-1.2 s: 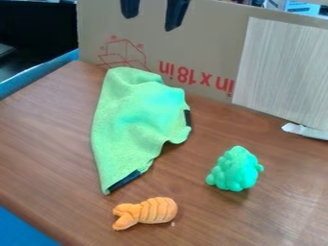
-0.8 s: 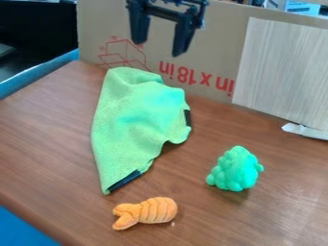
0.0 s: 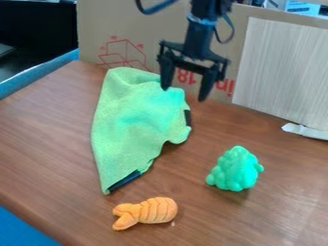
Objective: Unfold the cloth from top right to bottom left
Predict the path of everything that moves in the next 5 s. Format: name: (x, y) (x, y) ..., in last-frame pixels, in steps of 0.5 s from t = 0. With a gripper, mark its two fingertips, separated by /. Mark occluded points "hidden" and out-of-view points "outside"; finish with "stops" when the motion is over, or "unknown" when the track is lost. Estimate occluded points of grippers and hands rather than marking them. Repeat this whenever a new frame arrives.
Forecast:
green cloth: (135, 124) (135, 124) (135, 124) (135, 124) (134, 124) (132, 124) (128, 122) (125, 119) (113, 121) (98, 124) (88, 128)
black robot gripper: (165, 89)/(201, 100) (174, 110)/(208, 124) (176, 112)/(208, 127) (176, 113)/(205, 127) (181, 121)/(193, 127) (179, 124)/(184, 126) (166, 90)/(171, 91) (129, 64)/(134, 65) (85, 67)/(90, 67) (41, 74)/(47, 74) (10, 82)/(15, 80)

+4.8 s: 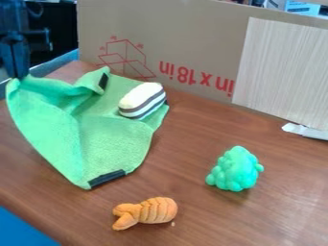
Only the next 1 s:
green cloth: (90, 126) (85, 130) (84, 131)
black robot gripper: (15, 79)/(22, 79) (2, 87)/(6, 83) (0, 81)/(6, 76)

